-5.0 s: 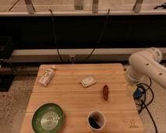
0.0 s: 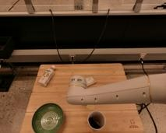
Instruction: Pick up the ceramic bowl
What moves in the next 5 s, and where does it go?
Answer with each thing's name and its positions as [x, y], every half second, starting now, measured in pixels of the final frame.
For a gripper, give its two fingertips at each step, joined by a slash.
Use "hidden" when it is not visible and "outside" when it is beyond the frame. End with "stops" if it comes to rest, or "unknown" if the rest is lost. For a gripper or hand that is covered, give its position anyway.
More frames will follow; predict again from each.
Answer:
robot's right gripper: [92, 109]/[79, 95] [90, 112]/[76, 99] [89, 114]/[74, 102] [86, 110]/[70, 101] [83, 108]/[65, 102] [80, 106]/[61, 103] [77, 109]/[58, 109] [75, 113]/[56, 117] [75, 115]/[56, 119] [71, 117]/[61, 119] [67, 118]/[66, 118]

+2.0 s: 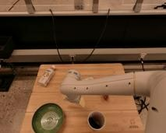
green ceramic bowl: [48, 119] [48, 119] [48, 119] [48, 119] [48, 119] [48, 119] [51, 118] [52, 118] [53, 117] [54, 115] [56, 112]
robot's right gripper: [83, 108]/[65, 102] [80, 106]/[61, 103] [77, 109]/[58, 109] [75, 113]/[56, 117] [75, 115]/[56, 119] [71, 117]/[61, 119] [67, 118]/[66, 118] [67, 118]/[66, 118] [67, 118]/[66, 118] [68, 114]/[67, 114] [69, 110]/[68, 111]

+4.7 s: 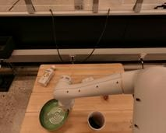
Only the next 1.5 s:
green ceramic bowl: [54, 114] [56, 110] [59, 106] [60, 103]
robot's right gripper: [69, 113]/[67, 113] [70, 109]/[69, 109] [72, 103]/[71, 104] [73, 100]/[72, 100]

